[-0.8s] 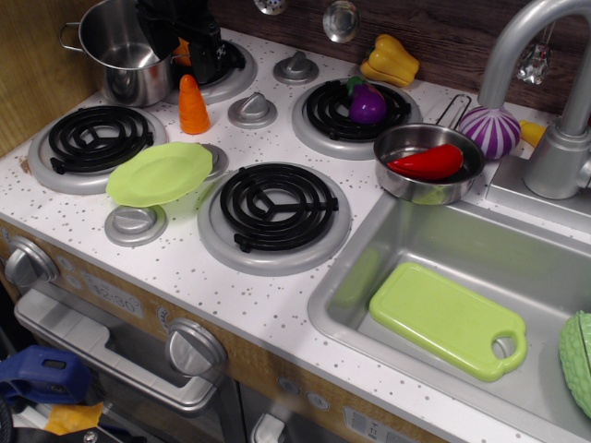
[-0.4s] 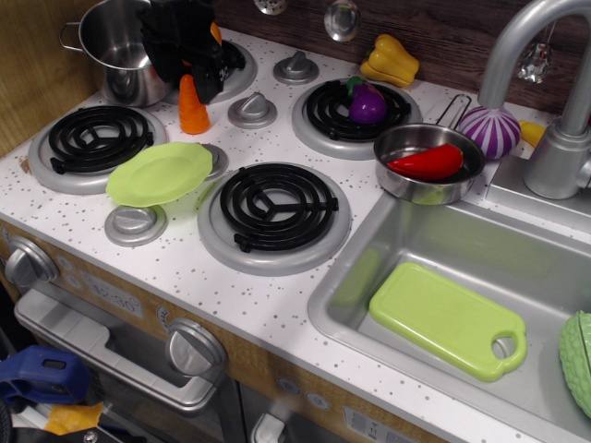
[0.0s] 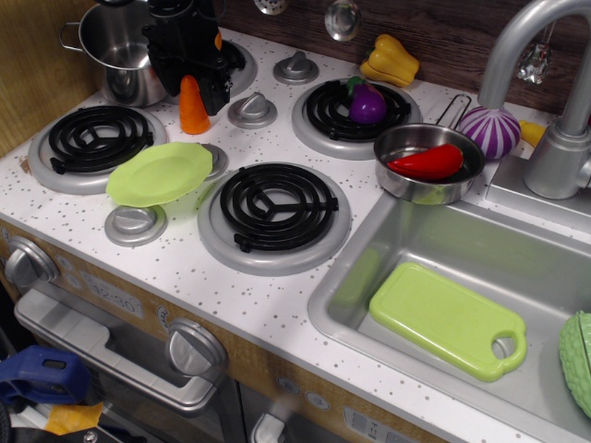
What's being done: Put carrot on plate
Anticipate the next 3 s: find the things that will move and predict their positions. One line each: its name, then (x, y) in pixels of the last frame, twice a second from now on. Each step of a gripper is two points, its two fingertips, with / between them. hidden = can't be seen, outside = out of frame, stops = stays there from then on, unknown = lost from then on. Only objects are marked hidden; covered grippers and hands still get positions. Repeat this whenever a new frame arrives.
orange toy carrot: (193, 107) (196, 109) (192, 103) (179, 84) (171, 113) (167, 149) (168, 156)
black robot gripper: (173, 95)/(213, 113) (178, 100)/(207, 112) (175, 94)/(199, 103) (162, 72)/(189, 81) (152, 102)/(181, 110) (146, 140)/(176, 146) (145, 149)/(176, 154)

